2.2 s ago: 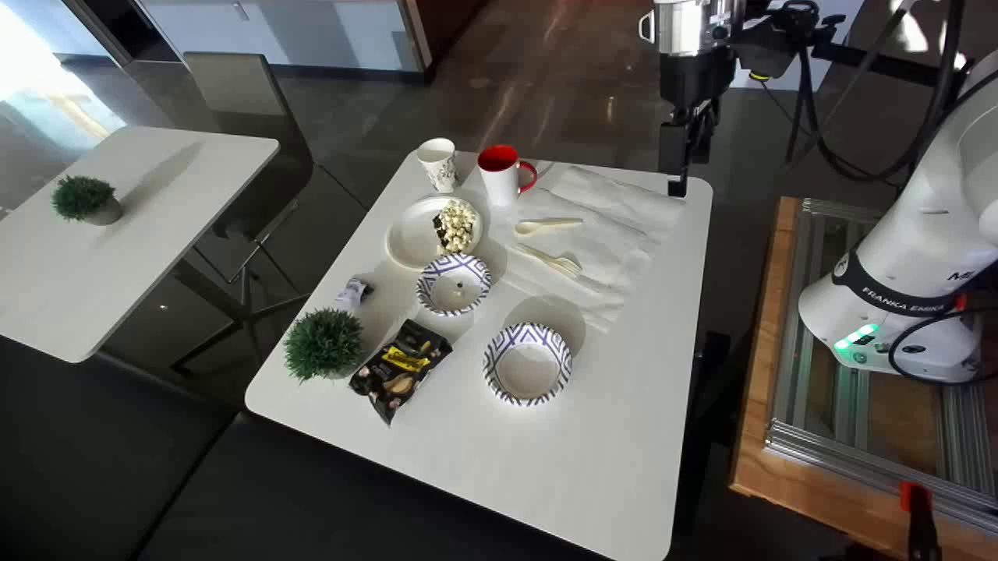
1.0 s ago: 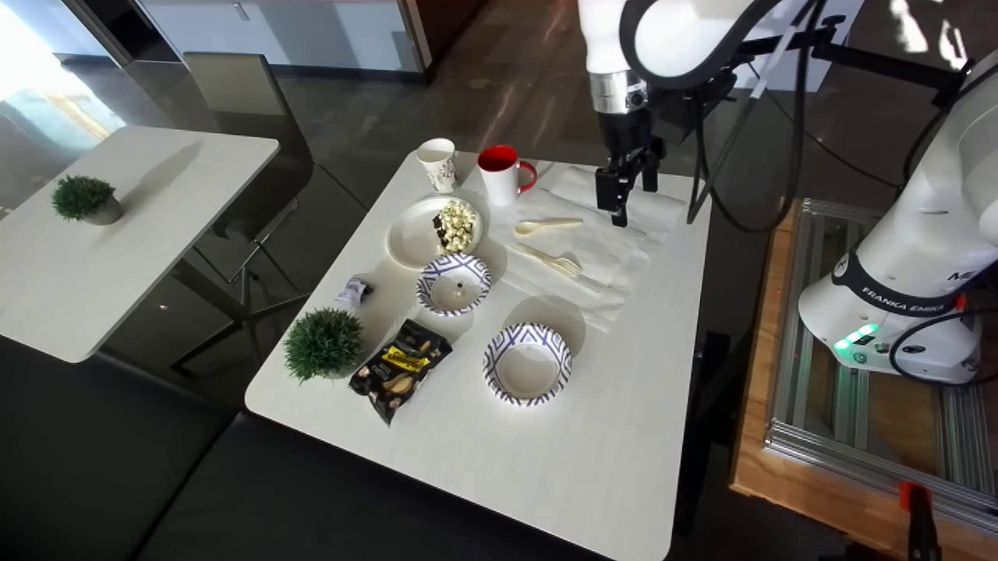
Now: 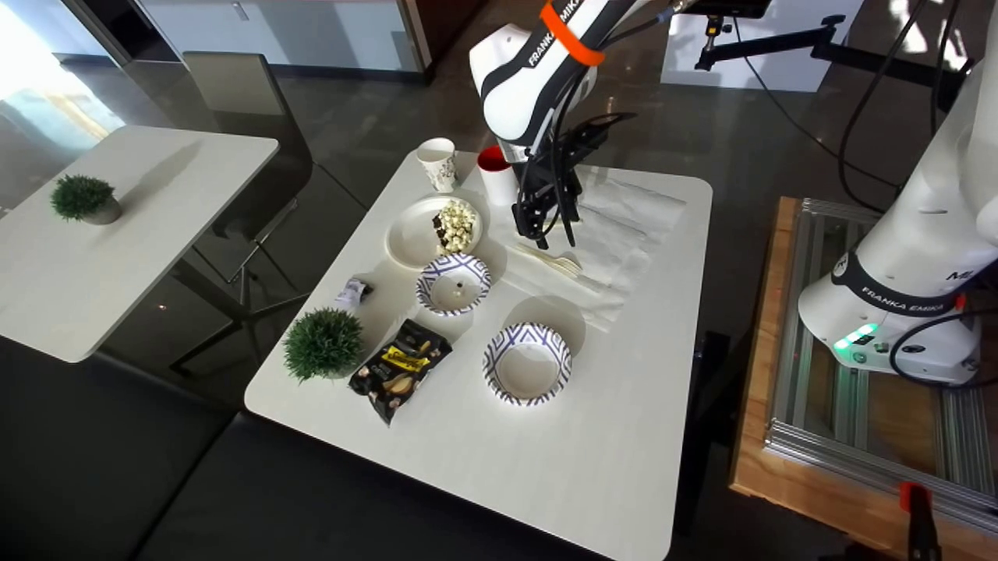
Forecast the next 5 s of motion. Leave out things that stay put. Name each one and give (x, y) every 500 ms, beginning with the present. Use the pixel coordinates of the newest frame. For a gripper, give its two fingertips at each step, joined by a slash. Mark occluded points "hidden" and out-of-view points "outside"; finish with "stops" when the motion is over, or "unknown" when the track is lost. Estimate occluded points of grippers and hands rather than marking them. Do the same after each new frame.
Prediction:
gripper: (574, 220)/(546, 246) (570, 227)/(543, 254) (559, 237)/(537, 260) (564, 238)/(550, 252) (564, 240)/(553, 253) (564, 239)/(551, 254) (561, 241)/(548, 257) (558, 243)/(545, 259) (557, 247)/(545, 261) stops

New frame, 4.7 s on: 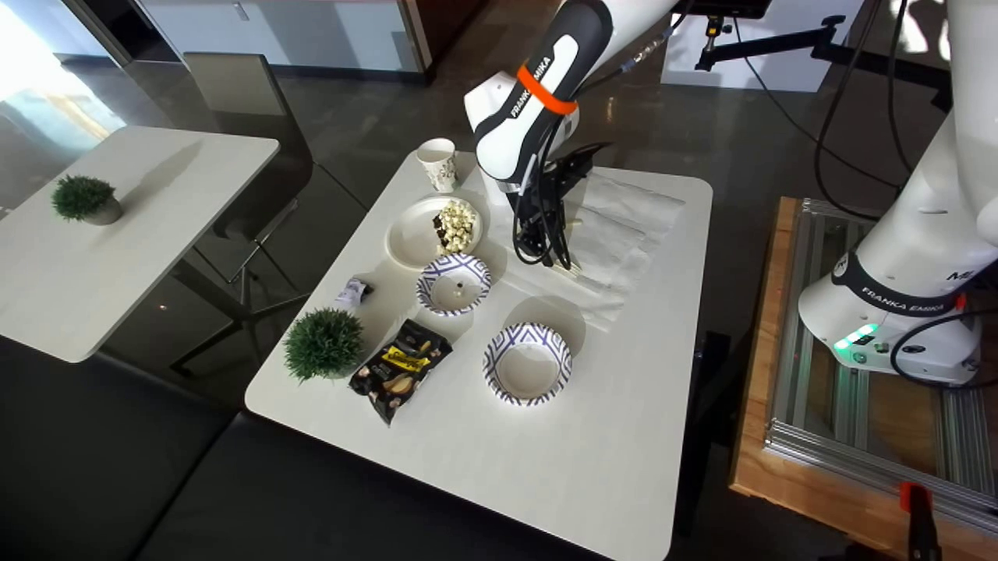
cream plastic fork: (550, 259) (550, 257) (549, 256) (539, 245) (513, 225) (481, 211) (449, 196) (429, 191) (423, 198) (419, 204) (419, 211)
gripper: (560, 252)/(550, 264) (559, 255)/(553, 262) (558, 256)/(555, 259) (558, 249)/(555, 252) (519, 234)/(516, 237) (459, 205)/(456, 208) (448, 197)/(444, 200) (427, 196)/(423, 199) (421, 196)/(417, 199) (418, 205)/(415, 208) (420, 209)/(417, 212)

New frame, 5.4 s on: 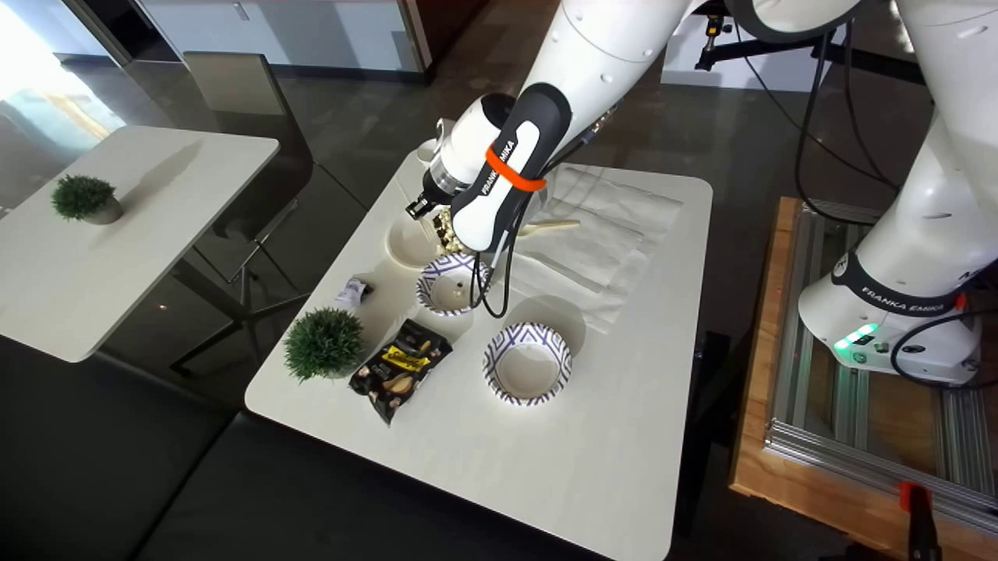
cream plastic fork: (419, 217) (423, 223) (423, 226) (422, 226) (421, 226) (414, 224) (406, 213) (409, 229) (422, 248) (437, 249) (437, 252)
piece of popcorn: (449, 246) (449, 246) (448, 248) (445, 249) (443, 251) (434, 252) (425, 244) (429, 260) (441, 278) (455, 278) (456, 282)
gripper: (419, 213)/(415, 216) (423, 220)/(420, 223) (424, 222)/(420, 225) (422, 222)/(419, 225) (422, 222)/(419, 225) (416, 220)/(412, 223) (406, 210)/(403, 213) (404, 229)/(400, 232) (424, 246)/(420, 249) (438, 246)/(434, 248) (437, 253)/(433, 255)

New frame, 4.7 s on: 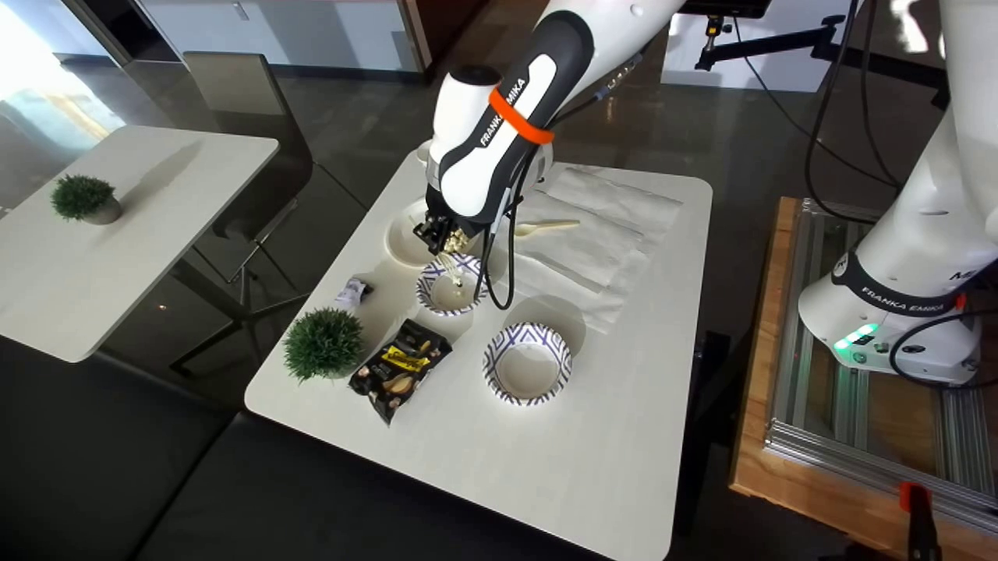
cream plastic fork: (438, 251) (437, 254) (432, 252) (423, 247) (418, 227) (420, 220) (426, 217) (432, 215) (434, 218) (438, 223) (441, 226)
gripper: (438, 250)/(434, 252) (436, 253)/(433, 256) (434, 251)/(430, 253) (425, 252)/(421, 254) (419, 227)/(415, 230) (419, 206)/(415, 209) (424, 199)/(420, 202) (430, 211)/(426, 214) (433, 215)/(430, 218) (437, 218)/(434, 221) (441, 220)/(438, 223)

